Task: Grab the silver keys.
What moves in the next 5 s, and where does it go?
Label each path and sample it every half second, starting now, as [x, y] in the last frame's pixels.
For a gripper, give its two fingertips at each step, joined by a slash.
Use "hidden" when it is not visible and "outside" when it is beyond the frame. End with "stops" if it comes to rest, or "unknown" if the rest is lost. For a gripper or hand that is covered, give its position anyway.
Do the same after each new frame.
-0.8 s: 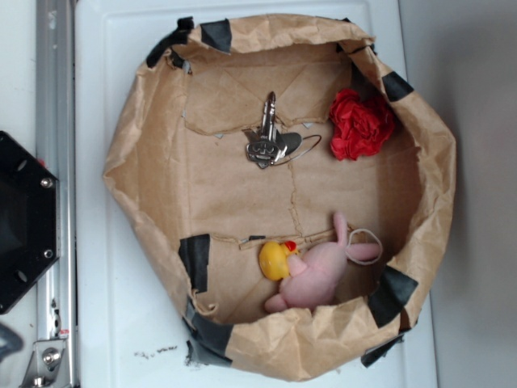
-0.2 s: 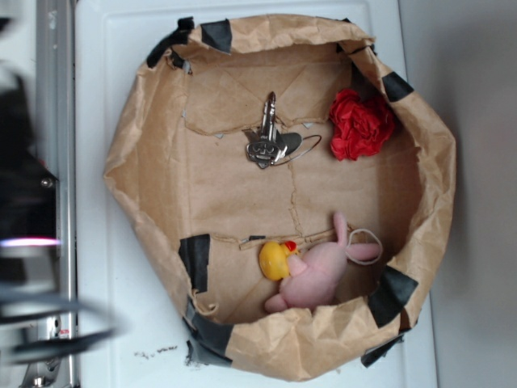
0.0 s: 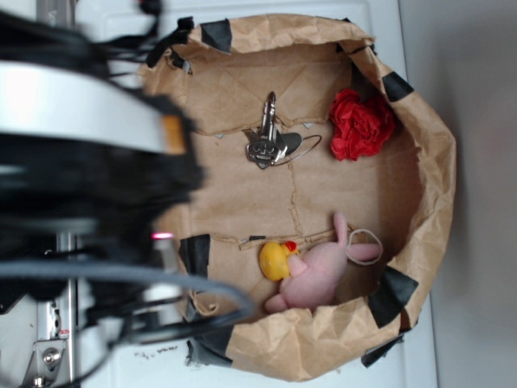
black robot gripper: [149, 247]/[145, 109] [250, 240]/[246, 109] [287, 219]/[284, 97] [299, 207]/[296, 95] [302, 193]/[298, 87] [307, 178]/[303, 76] [307, 184]/[302, 87] [297, 187]/[290, 92] [287, 175]/[281, 105] [277, 152]/[274, 127] [274, 147]/[272, 132]

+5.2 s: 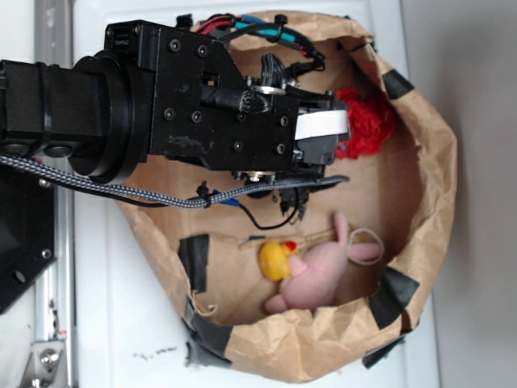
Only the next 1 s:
black robot gripper: [273, 146]/[271, 133] [242, 136]/[240, 121] [254, 117]/[253, 103]

